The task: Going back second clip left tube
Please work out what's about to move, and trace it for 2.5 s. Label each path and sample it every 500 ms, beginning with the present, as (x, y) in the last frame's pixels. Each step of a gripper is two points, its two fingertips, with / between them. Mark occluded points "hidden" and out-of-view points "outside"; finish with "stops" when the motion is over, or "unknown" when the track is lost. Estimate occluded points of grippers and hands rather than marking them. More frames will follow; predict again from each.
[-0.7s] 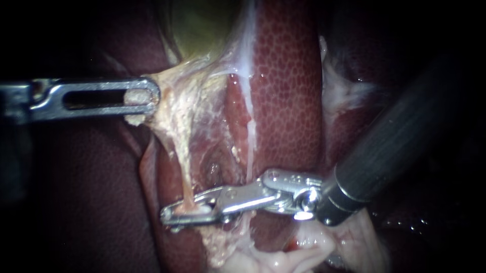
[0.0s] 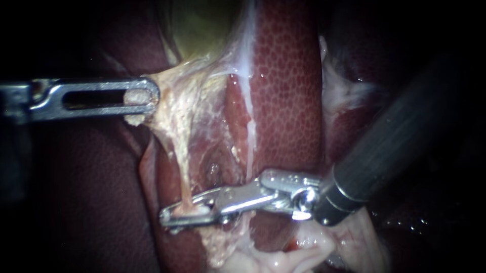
white surgical clip: (191, 212) (193, 201) (195, 203) (198, 204) (200, 204) (202, 204)
left gripper: (159, 94)/(155, 105) (159, 93)/(155, 104) (157, 94)/(154, 104) (161, 95)/(158, 105) (167, 96)/(163, 106) (170, 96)/(166, 107)
right gripper: (162, 215)/(163, 225) (172, 189)/(179, 226) (219, 166)/(226, 208) (252, 149)/(258, 194) (278, 135)/(285, 182) (294, 127)/(301, 175)

